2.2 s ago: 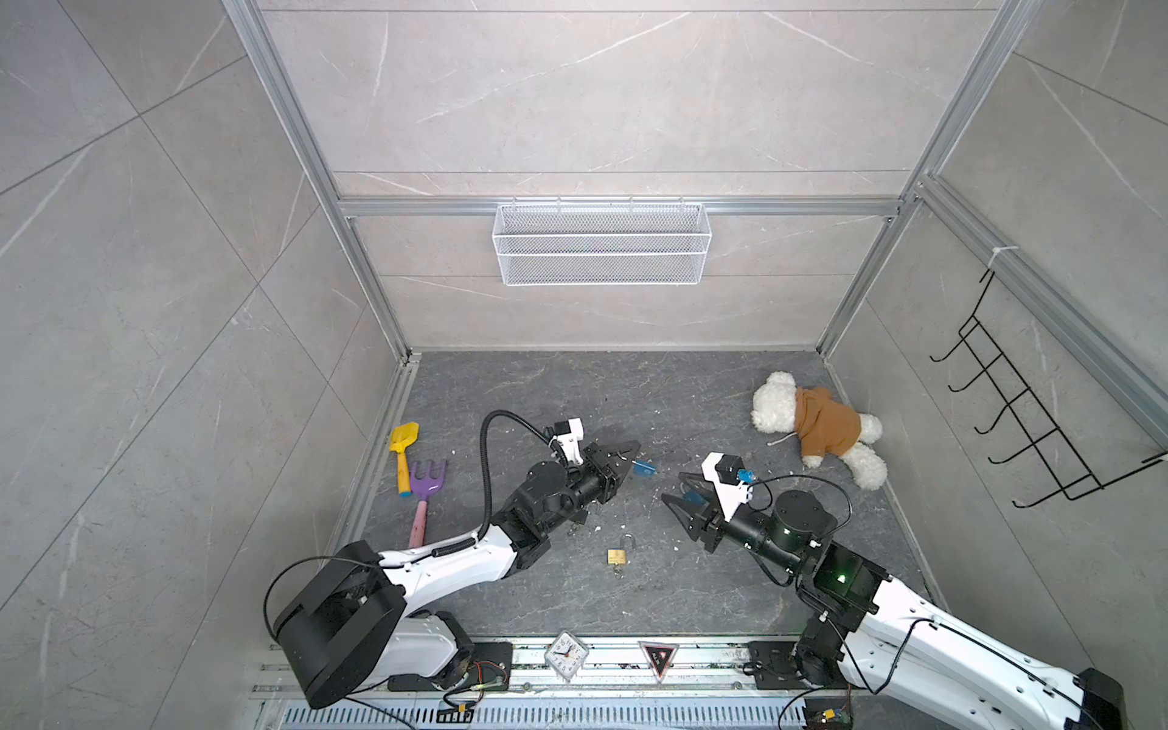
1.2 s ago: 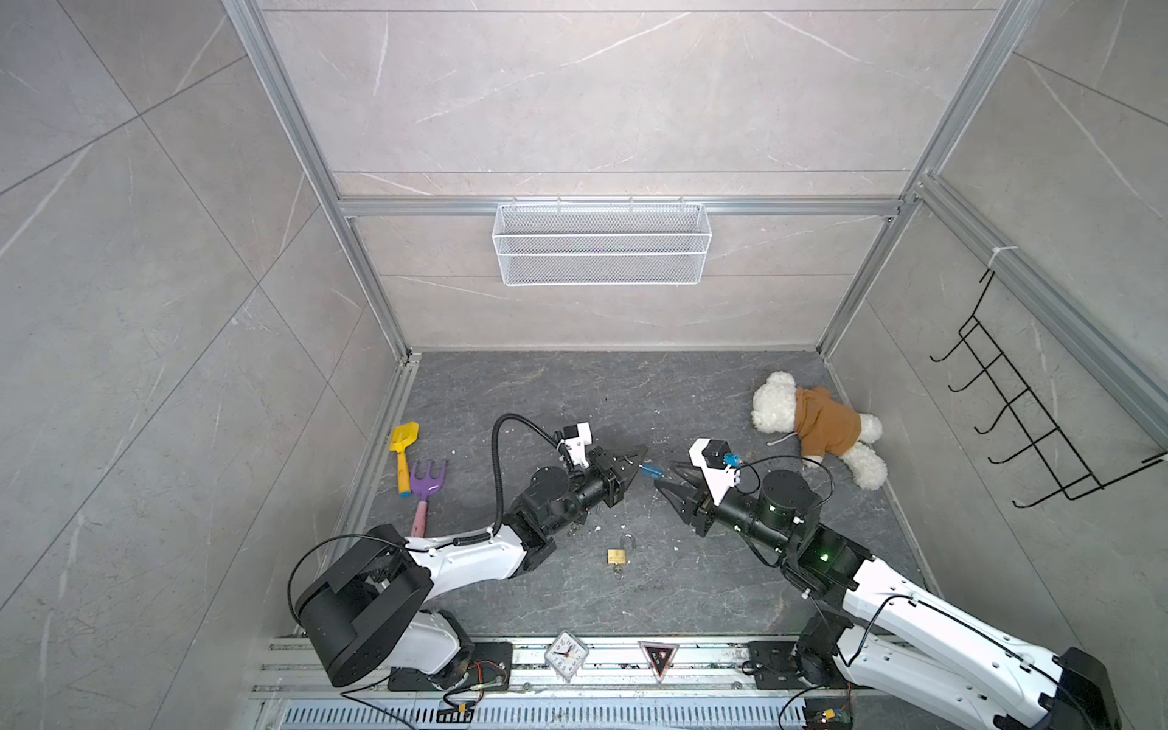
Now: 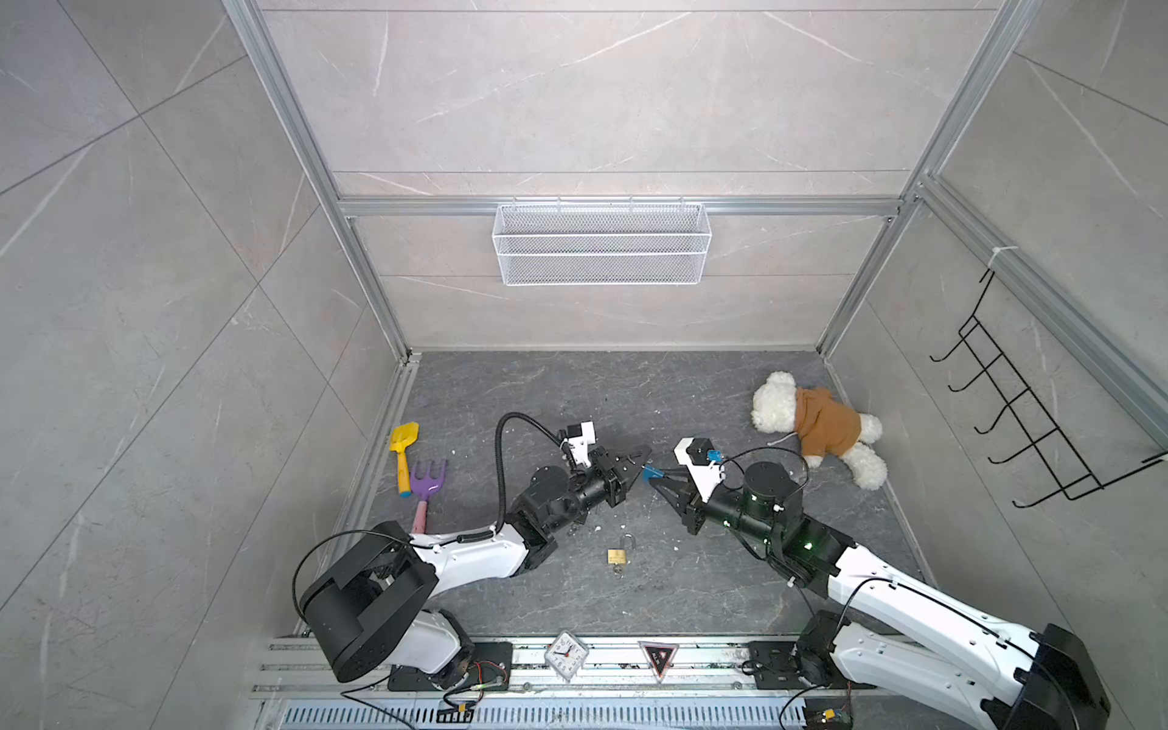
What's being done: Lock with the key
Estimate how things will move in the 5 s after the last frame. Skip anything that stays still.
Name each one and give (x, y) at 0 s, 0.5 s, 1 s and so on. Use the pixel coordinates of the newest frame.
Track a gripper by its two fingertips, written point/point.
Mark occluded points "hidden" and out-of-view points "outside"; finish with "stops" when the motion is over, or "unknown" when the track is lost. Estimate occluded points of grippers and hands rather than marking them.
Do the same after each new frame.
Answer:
blue padlock: (648, 469) (656, 473) (655, 501) (658, 516) (658, 517) (659, 512) (659, 507) stops
left gripper: (646, 451)/(648, 458) (622, 451)/(632, 467) (626, 465)/(639, 480) (627, 479)/(645, 508) (637, 485)/(649, 510) (644, 493)/(651, 508) stops
right gripper: (653, 471)/(648, 478) (660, 474)/(655, 482) (659, 498)/(657, 506) (664, 513)/(662, 520) (664, 513)/(663, 520) (664, 507)/(664, 514) (664, 503)/(664, 510) stops

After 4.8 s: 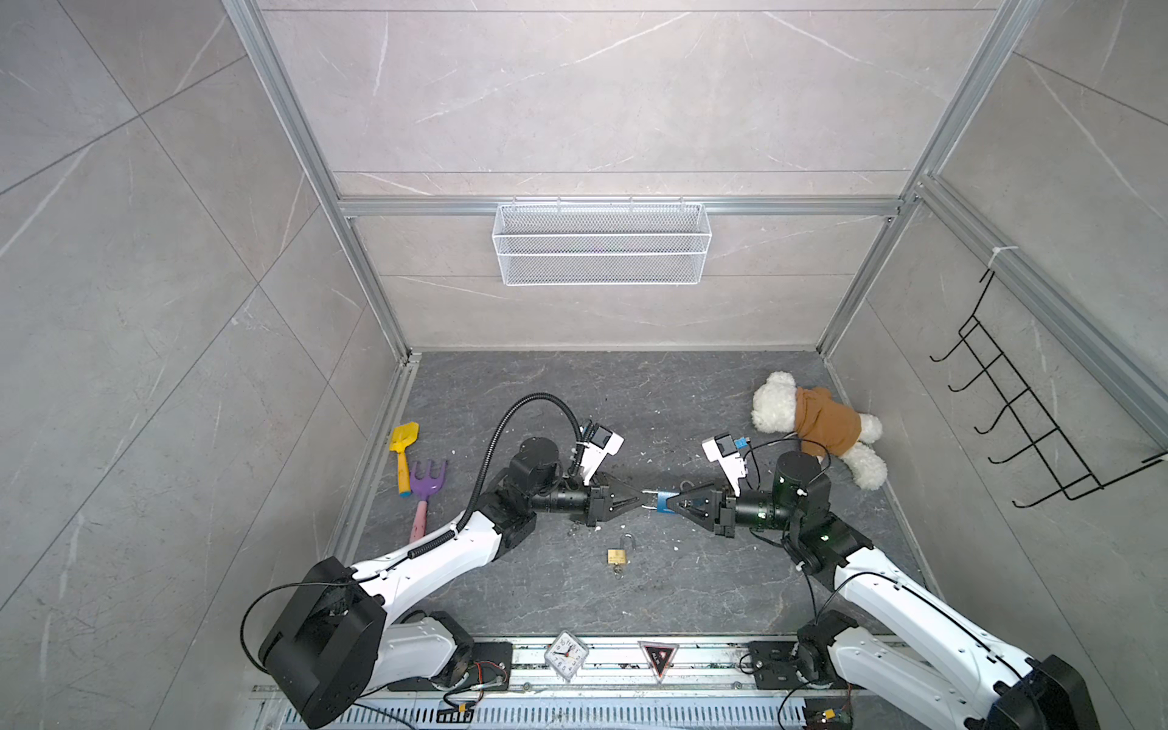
left gripper: (648, 496)/(650, 502) (650, 495)/(652, 502) (650, 495)/(652, 502) (646, 489)/(654, 501) (635, 476)/(649, 493) (626, 467)/(629, 475) (643, 469)/(640, 478) (661, 483)/(661, 491) stops

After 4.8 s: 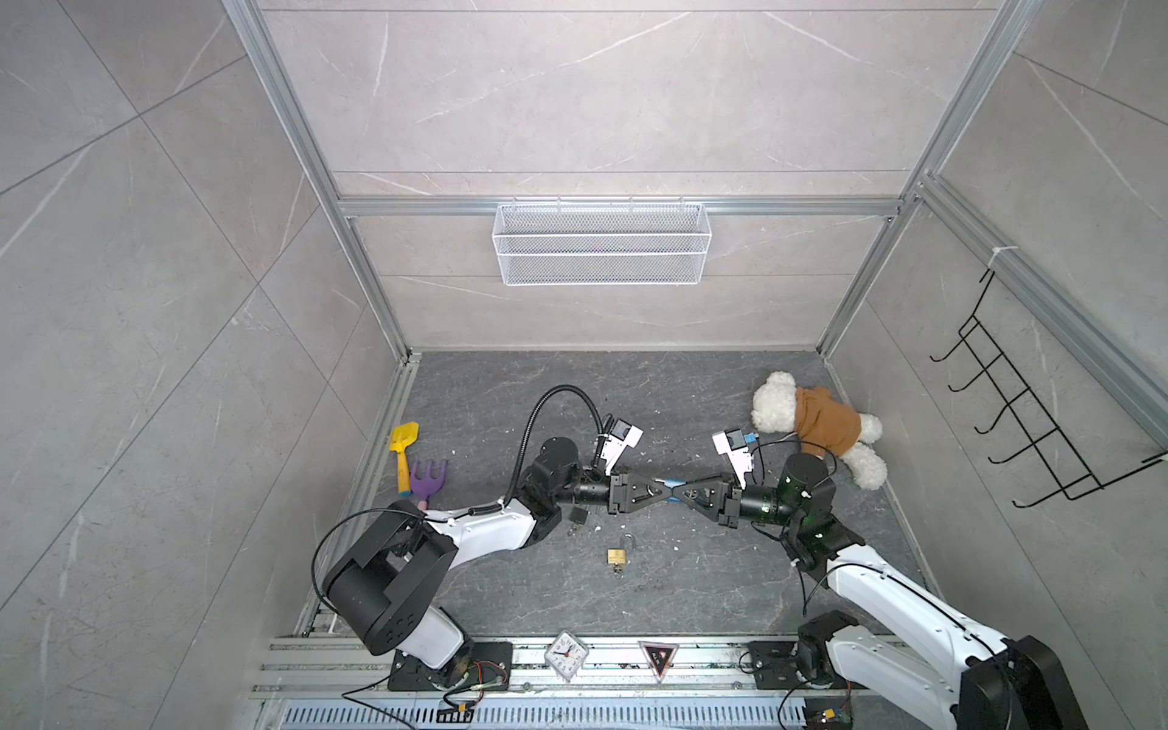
blue padlock: (666, 491) (666, 495) (665, 496) (667, 494) (667, 493) (664, 493) (657, 491) (652, 488) (656, 501) (664, 516) (664, 522)
left gripper: (666, 487)/(668, 495) (659, 491)/(661, 498) (658, 492)/(659, 499) (660, 490)/(662, 497) (660, 488)/(661, 496) (658, 487)/(658, 494) (651, 486)/(653, 493) (647, 484)/(649, 492) (653, 495)/(652, 503) (663, 509)/(657, 516) (665, 516)/(658, 522)
right gripper: (673, 487)/(672, 495) (686, 484)/(683, 498) (683, 485)/(683, 498) (687, 488)/(685, 498) (687, 490)/(685, 498) (684, 491)/(683, 498) (684, 489)/(683, 497) (688, 488)/(686, 495) (694, 486)/(693, 493) (700, 489)/(698, 495) (699, 497)/(696, 504)

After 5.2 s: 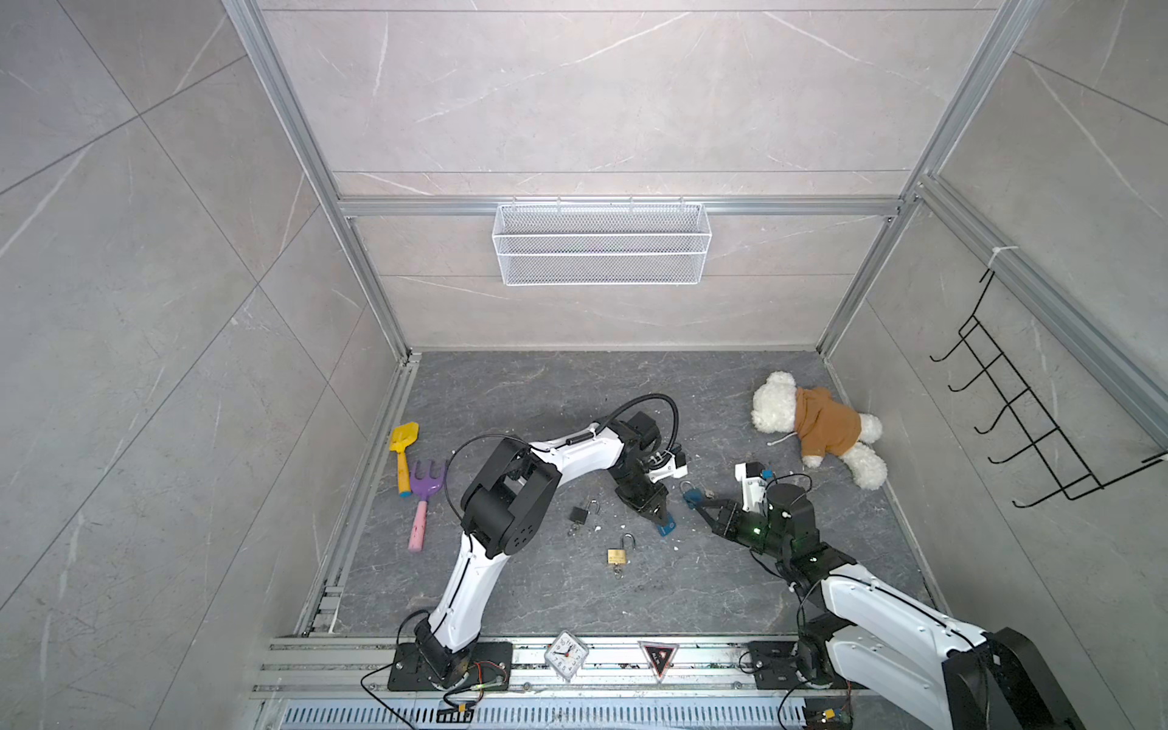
left gripper: (666, 518)/(659, 524) (666, 515)/(658, 521) (664, 510)/(654, 516) (652, 500)/(644, 506) (634, 489)/(629, 497) (609, 489)/(604, 501) (587, 502)/(580, 520) (578, 507)/(572, 527) (569, 513)/(564, 533) stops
right gripper: (699, 500)/(695, 507) (687, 507)/(683, 513) (683, 507)/(680, 513) (681, 508)/(677, 515) (680, 505)/(676, 513) (677, 501)/(672, 510) (653, 520)/(650, 531) (617, 519)/(616, 530) (584, 519)/(584, 530) (579, 525)/(580, 535) (576, 530)/(577, 541)

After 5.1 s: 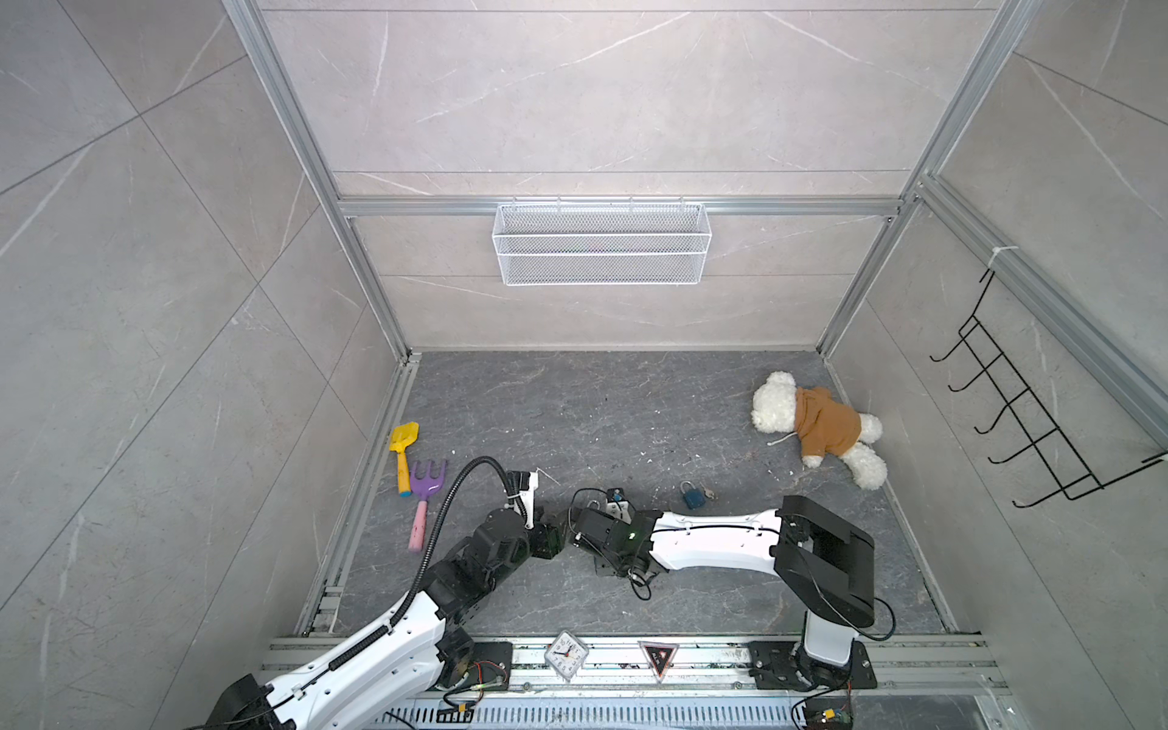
brass padlock: hidden hidden hidden hidden hidden (613, 529) (612, 523) (607, 507) (604, 495) stops
left gripper: (571, 515)/(566, 533) (573, 515)/(567, 534) (574, 516)/(569, 534) (591, 509)/(588, 524) (606, 513)/(605, 524) (614, 515)/(614, 524) (615, 510)/(615, 519) (605, 490)/(603, 501) (601, 475)/(600, 485) stops
right gripper: (575, 531)/(577, 542) (578, 535)/(581, 546) (581, 539)/(585, 550) (612, 542)/(625, 573) (612, 538)/(626, 563) (609, 533)/(624, 554) (608, 528)/(623, 547) (646, 491)/(631, 508) (648, 488)/(630, 508) (632, 488)/(618, 507) (620, 488)/(609, 501)

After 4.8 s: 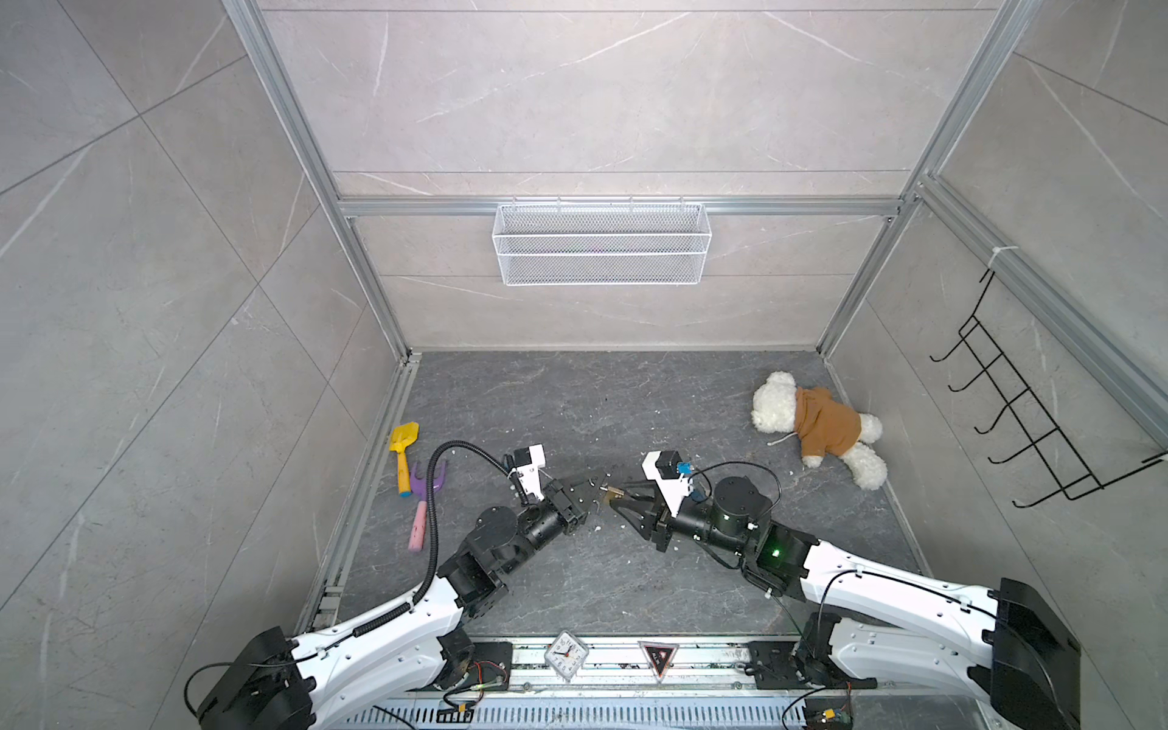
brass padlock: (608, 491) (608, 491) (620, 482) (625, 524) (632, 530) (637, 520) (637, 511) (640, 511) stops
left gripper: (604, 474)/(604, 484) (604, 474)/(604, 484) (580, 460)/(595, 498) (598, 473)/(614, 509) (622, 492)/(633, 519) (631, 502)/(638, 515) (635, 504)/(637, 511) (632, 504)/(633, 511) (627, 507)/(627, 513) stops
right gripper: (622, 487)/(610, 504) (617, 489)/(608, 498) (622, 485)/(617, 493) (624, 519)/(622, 527) (631, 524)/(630, 531) (643, 511)/(641, 519) (645, 506)/(643, 513) (647, 506)/(645, 513) stops

